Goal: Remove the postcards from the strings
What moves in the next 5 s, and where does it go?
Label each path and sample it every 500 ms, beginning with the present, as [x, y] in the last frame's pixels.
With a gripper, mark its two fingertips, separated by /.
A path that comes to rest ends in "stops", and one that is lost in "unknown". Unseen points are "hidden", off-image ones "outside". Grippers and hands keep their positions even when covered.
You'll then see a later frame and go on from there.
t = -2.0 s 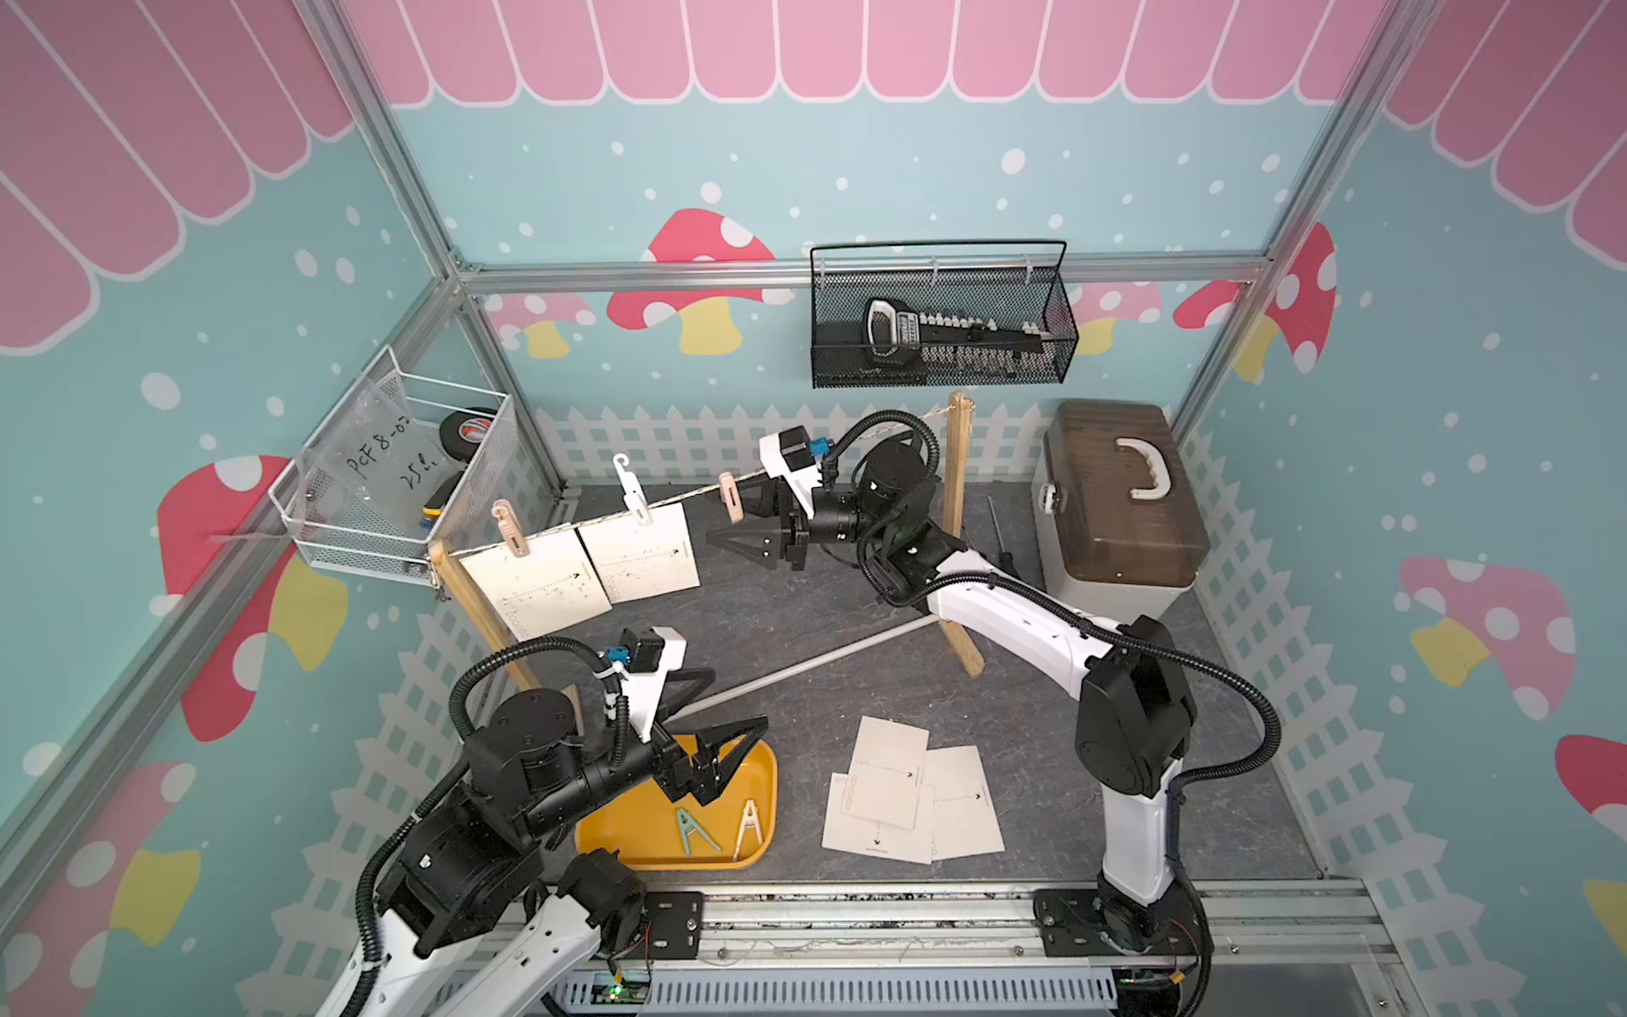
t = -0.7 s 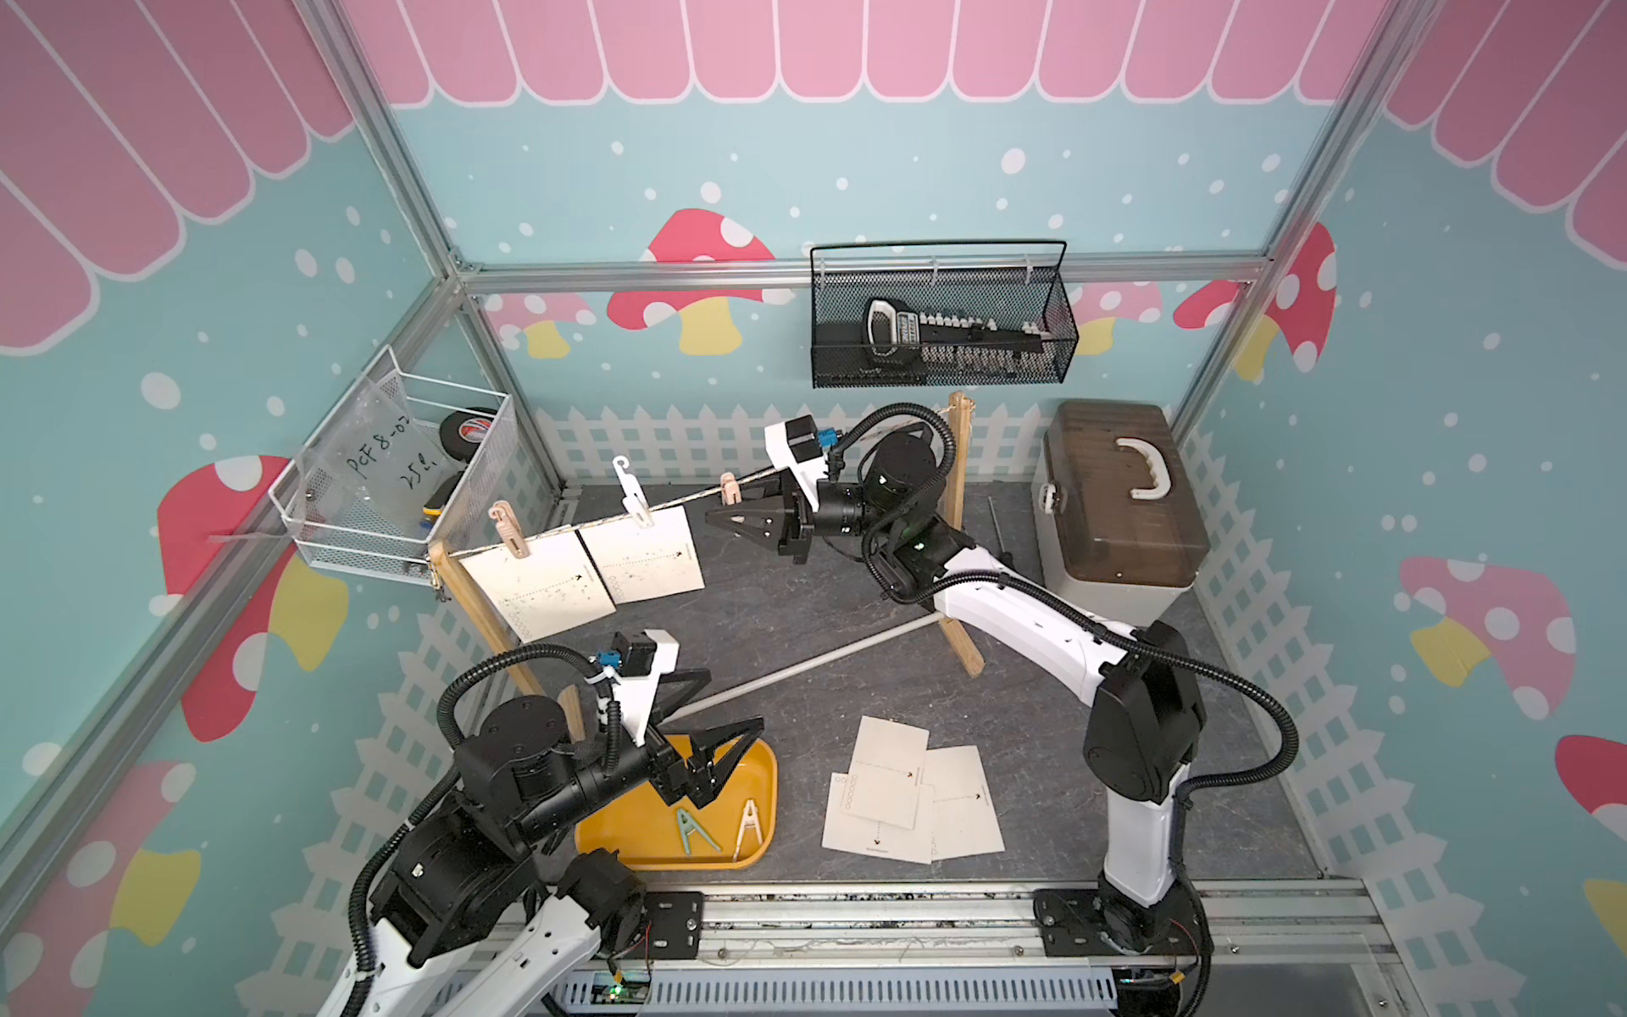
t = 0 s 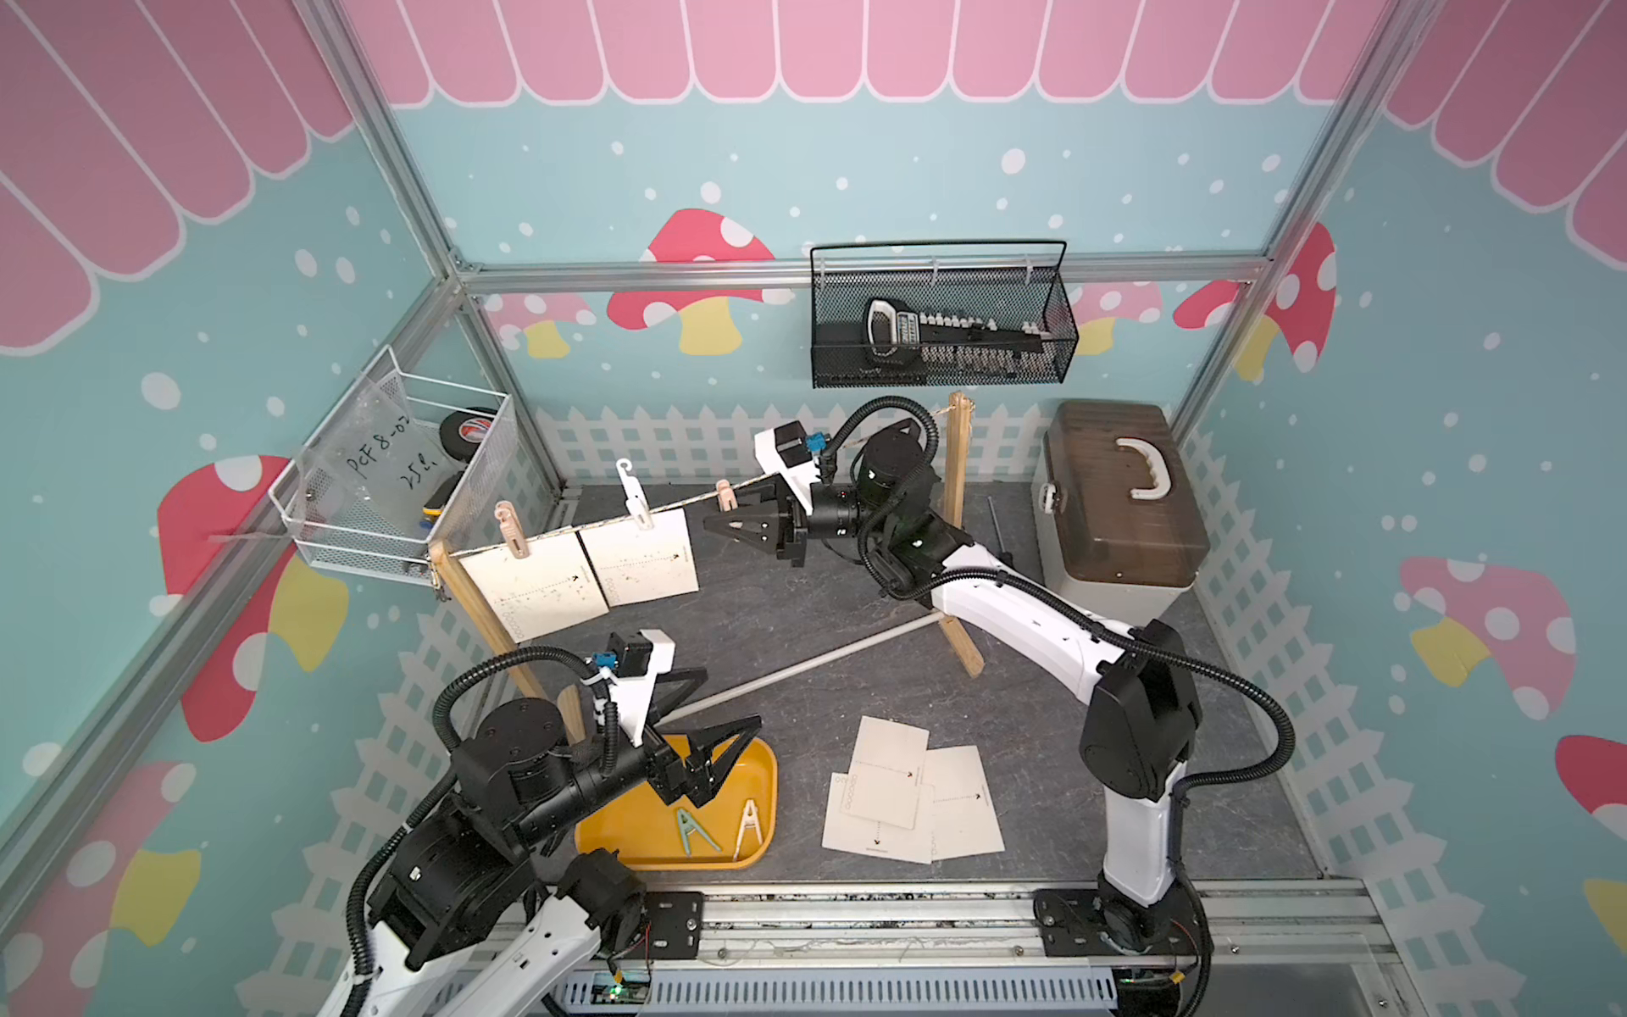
pink clothespin: [727, 501] [736, 528] [744, 594] [735, 675] [727, 736] [727, 772] stops
robot's left gripper: [708, 675]/[759, 721] [704, 674]/[756, 719] [613, 668]/[682, 691] [606, 683]/[673, 675] [596, 695]/[658, 673] [626, 682]/[687, 663] [667, 663]/[711, 641] [680, 637]/[698, 622] [662, 618]/[673, 612] [654, 597]/[667, 593] [657, 587]/[670, 584]
robot's right gripper: [702, 520]/[702, 508] [703, 528]/[704, 517] [742, 600]/[743, 588] [718, 702]/[719, 689] [709, 758]/[709, 739] [716, 766]/[718, 730] [740, 630]/[756, 574] [659, 514]/[684, 443] [637, 519]/[657, 460] stops

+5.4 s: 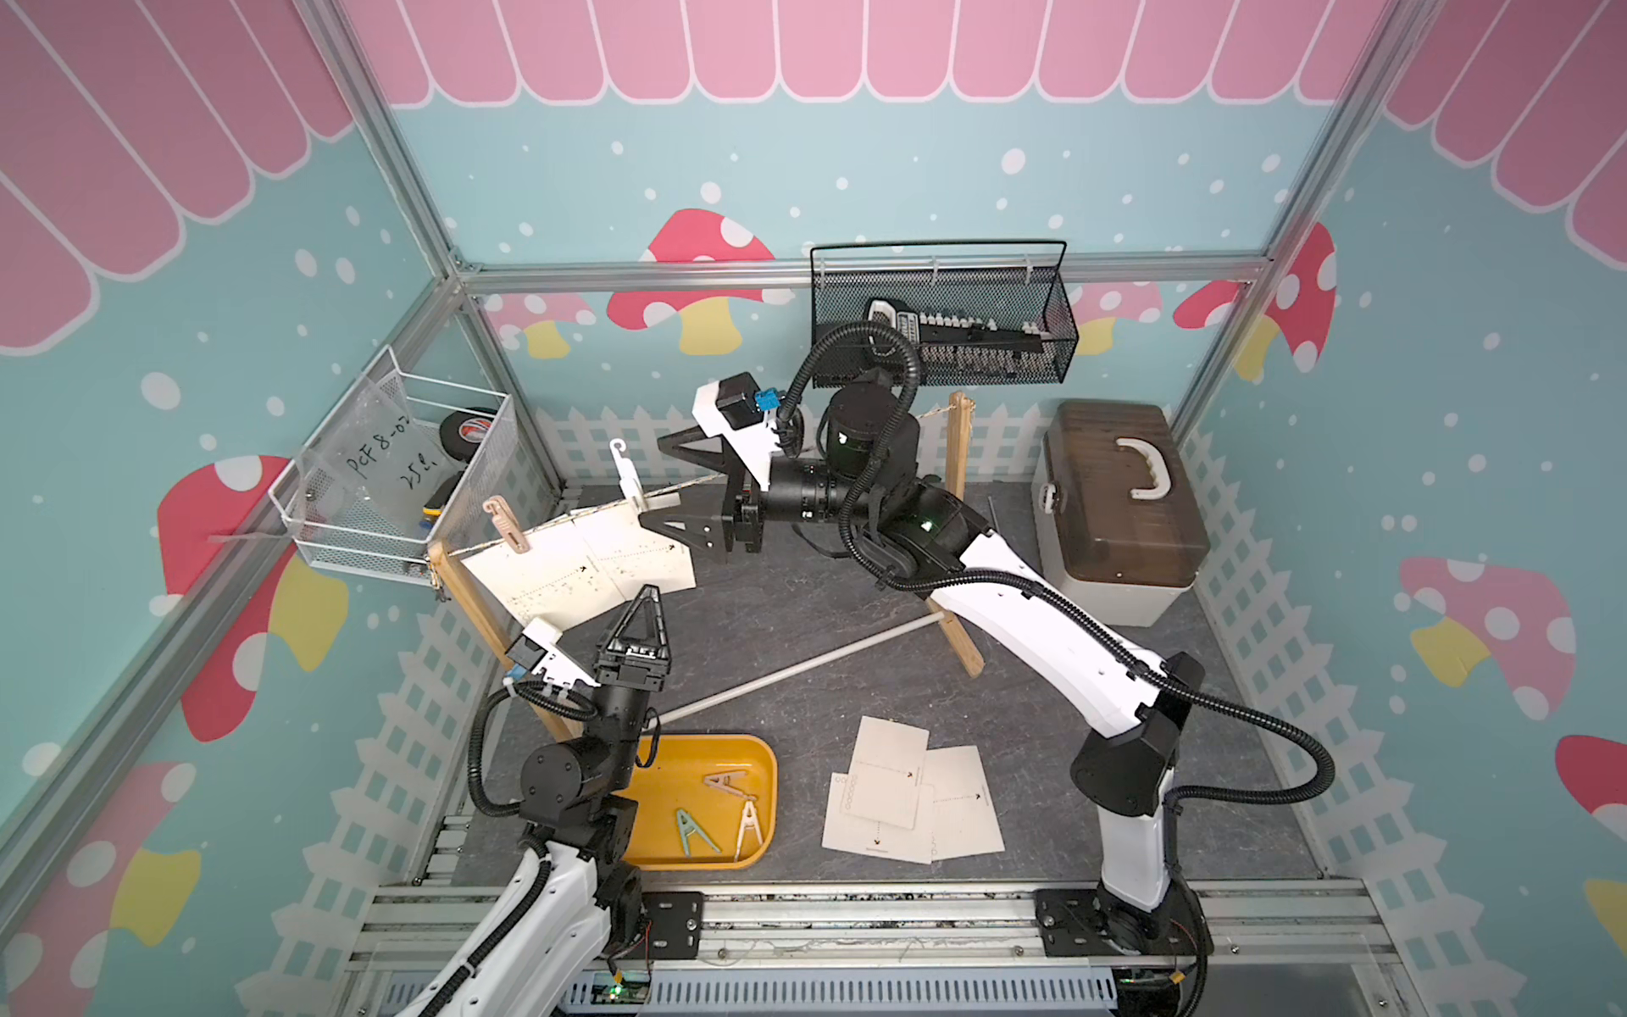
robot's left gripper: [646, 586]/[654, 587] [645, 600]/[648, 599] [649, 600]/[650, 600] [649, 601]/[649, 601] [648, 603]/[648, 603] [647, 603]/[648, 603] [652, 605]/[653, 605] [650, 606]/[651, 606] [645, 611]/[656, 608] [655, 643]/[678, 634] [688, 603]/[735, 637]
robot's right gripper: [637, 513]/[654, 452] [632, 494]/[652, 438] [621, 509]/[633, 460] [626, 514]/[632, 469] [628, 501]/[637, 463] [621, 498]/[630, 463] [618, 510]/[625, 474] [615, 512]/[623, 473] [623, 507]/[633, 465] [694, 508]/[708, 456] [771, 549]/[785, 508]

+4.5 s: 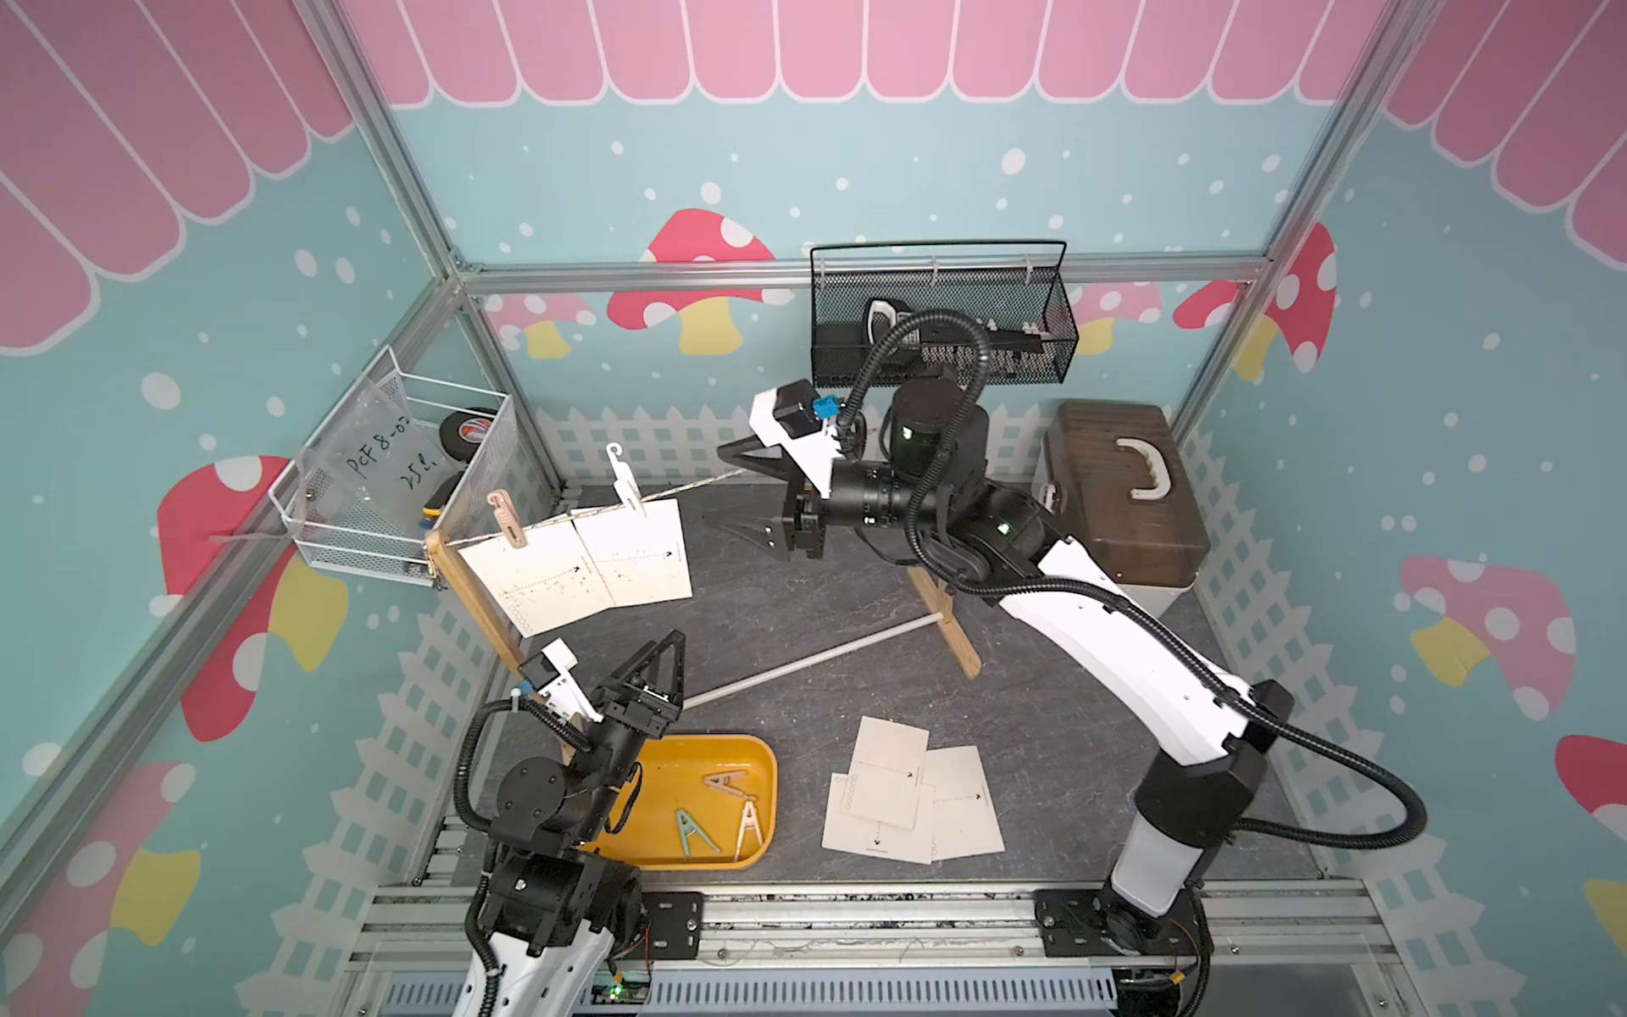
robot's left gripper: [658, 644]/[682, 635] [682, 594]/[731, 635] [578, 421]/[675, 498] [604, 388]/[684, 419] [578, 433]/[661, 465] [564, 439]/[651, 467] [587, 577]/[654, 582] [649, 676]/[691, 658] [657, 659]/[693, 645] [680, 670]/[719, 670] [729, 703]/[770, 707]
robot's right gripper: [703, 512]/[717, 459] [772, 554]/[786, 513] [752, 592]/[753, 556] [745, 600]/[742, 560] [730, 590]/[728, 554] [704, 505]/[703, 455] [667, 497]/[669, 453] [626, 506]/[628, 459] [625, 510]/[630, 461] [778, 535]/[800, 480] [828, 612]/[854, 589]

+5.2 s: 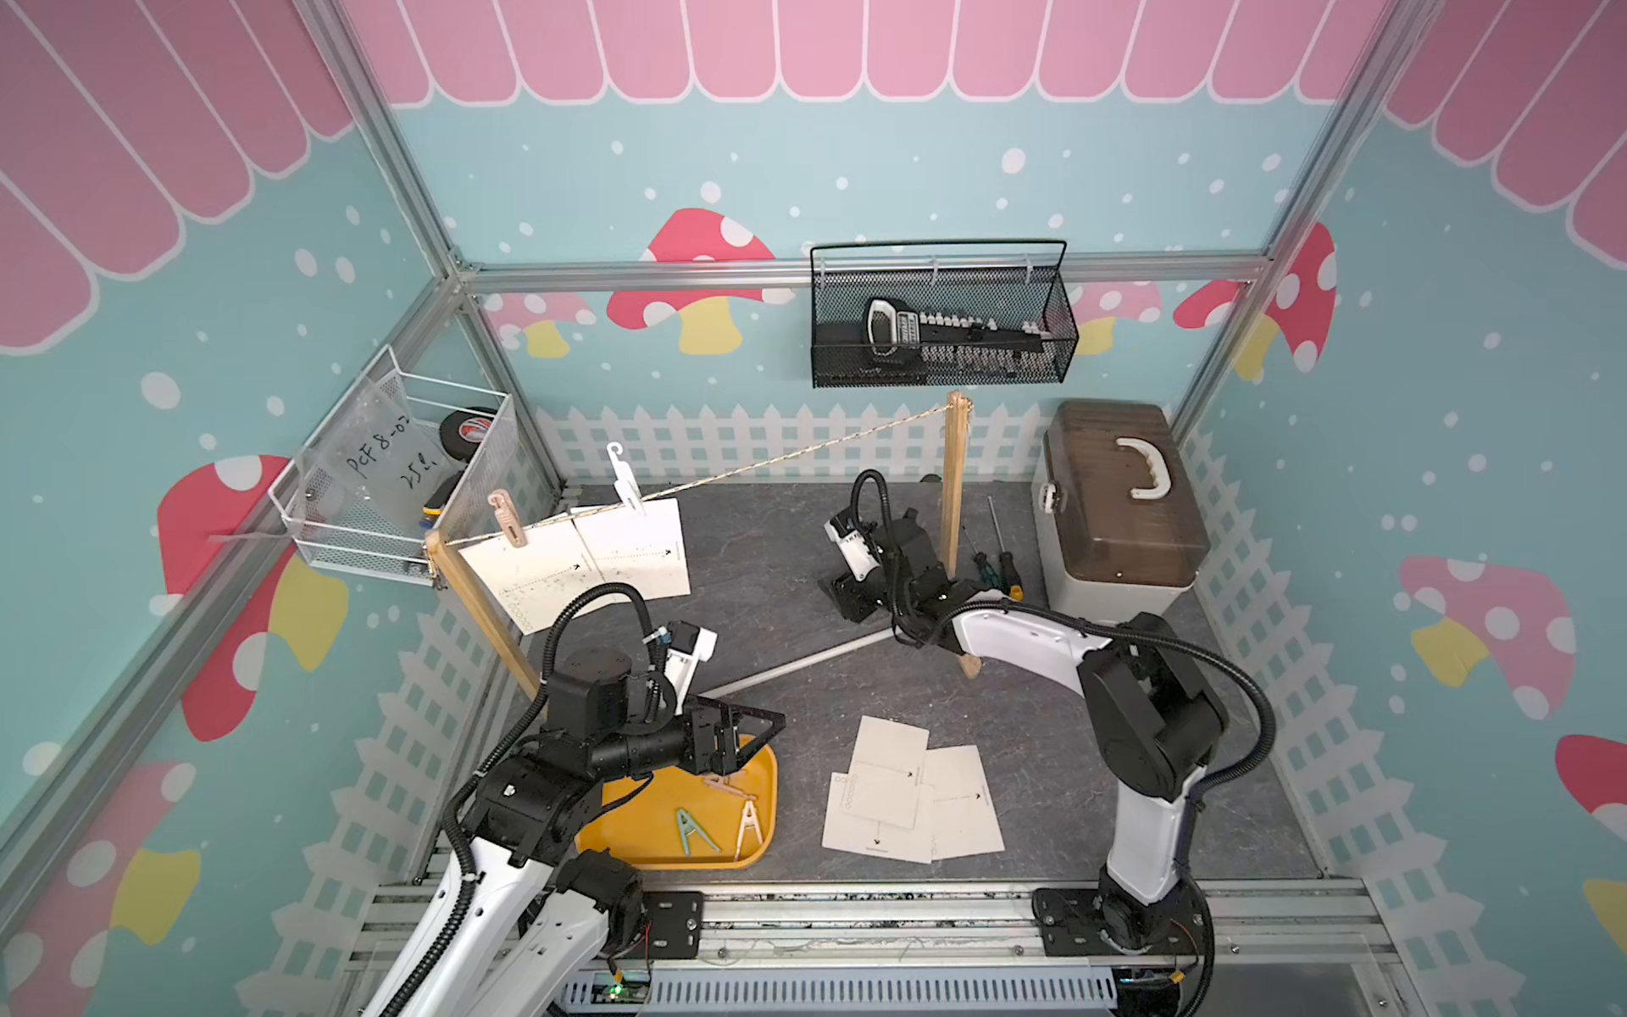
white clothespin: [625, 478] [625, 478] [651, 481] [683, 484] [702, 486] [702, 486] [701, 484] [700, 479] [699, 473] [699, 467] [697, 458]
cream postcard: [633, 552] [633, 552] [653, 552] [684, 555] [702, 557] [702, 557] [701, 555] [700, 547] stops
cream postcard: [539, 575] [539, 575] [559, 567] [589, 565] [608, 564] stops
pink clothespin: [508, 519] [508, 519] [531, 516] [563, 510] [582, 506] [582, 506] [582, 505] stops
wooden stand with string: [707, 600] [707, 600] [730, 605] [769, 610] [793, 613] stops
robot's left gripper: [742, 712]/[782, 722] [740, 710]/[781, 723] [741, 707]/[782, 722] [729, 702]/[770, 725] [722, 672]/[756, 688] [724, 626]/[743, 635] [718, 602]/[735, 600] [725, 587]/[740, 581] [723, 582]/[730, 582] [717, 593]/[720, 594] [714, 595]/[714, 596]
robot's right gripper: [816, 577]/[843, 562] [850, 583]/[876, 582] [890, 607]/[916, 610] [930, 622]/[953, 631] [880, 665]/[903, 655] [836, 540]/[855, 497] [742, 479]/[766, 433] [729, 487]/[753, 438] [729, 486]/[752, 437] [706, 481]/[728, 435] [680, 495]/[694, 451]

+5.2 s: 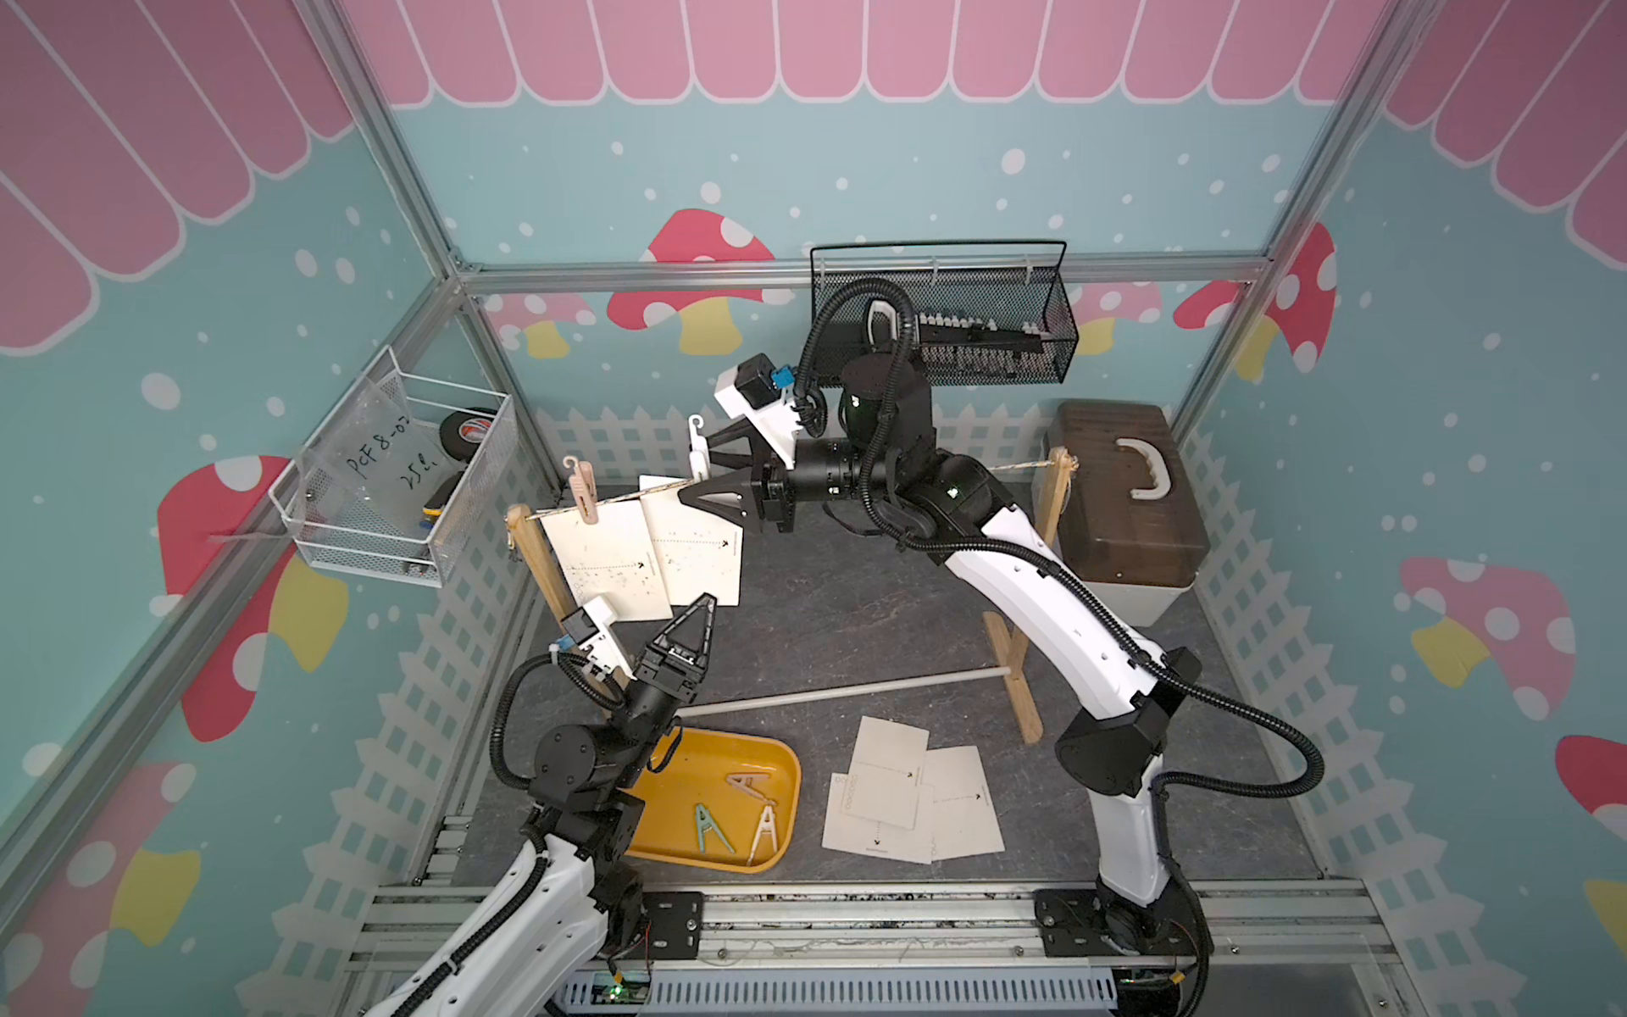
white clothespin: [697, 455] [690, 461] [691, 453] [706, 425] [747, 443] [793, 465] [827, 476] [851, 484] [848, 494] [805, 537] [763, 639]
cream postcard: [691, 542] [691, 544] [689, 547] [693, 557] [736, 590] [807, 638] [873, 707] [908, 766] stops
robot's left gripper: [712, 597]/[713, 597] [711, 599]/[711, 600] [709, 605]/[710, 605] [710, 615]/[710, 615] [730, 647]/[731, 647] [796, 681]/[797, 681] [882, 754]/[883, 754] [890, 789]/[900, 792] [845, 745]/[882, 758] [707, 743]/[748, 743] [656, 723]/[702, 712]
robot's right gripper: [676, 491]/[687, 457] [672, 481]/[676, 470] [674, 466]/[678, 455] [685, 436]/[690, 423] [719, 453]/[724, 440] [775, 479]/[782, 465] [816, 483]/[824, 469] [831, 492]/[840, 478] [834, 500]/[842, 486] [776, 543]/[781, 531] [747, 659]/[750, 647]

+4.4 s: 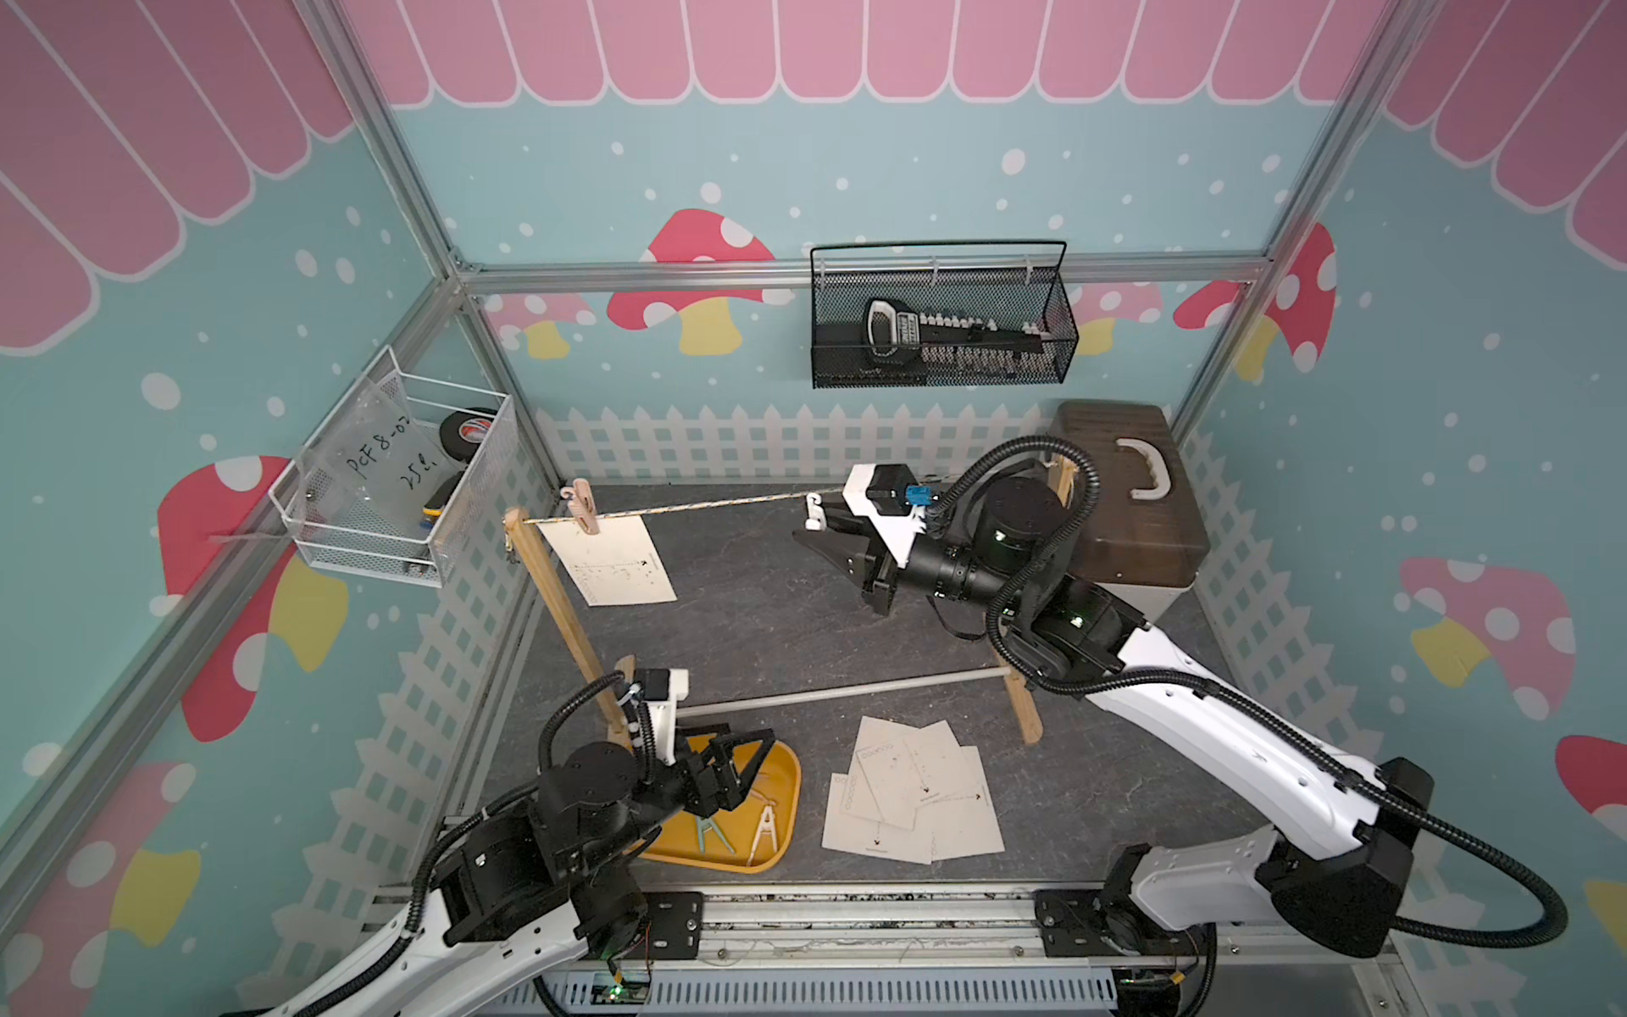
white clothespin: [813, 516] [771, 618] [747, 718] [727, 800] stops
robot's left gripper: [729, 729]/[771, 736] [670, 732]/[715, 722] [622, 684]/[683, 680] [671, 648]/[738, 652] [692, 655]/[717, 630] [676, 620]/[672, 602] [647, 604]/[634, 598] [633, 602]/[622, 600] [639, 610]/[627, 604] [643, 592]/[634, 582] [628, 588]/[619, 589]
robot's right gripper: [793, 528]/[800, 515] [744, 643]/[747, 631] [731, 738]/[733, 722] [747, 764]/[754, 720] [763, 689]/[781, 626] [662, 541]/[690, 458] [589, 553]/[611, 484] [581, 548]/[603, 480] stops

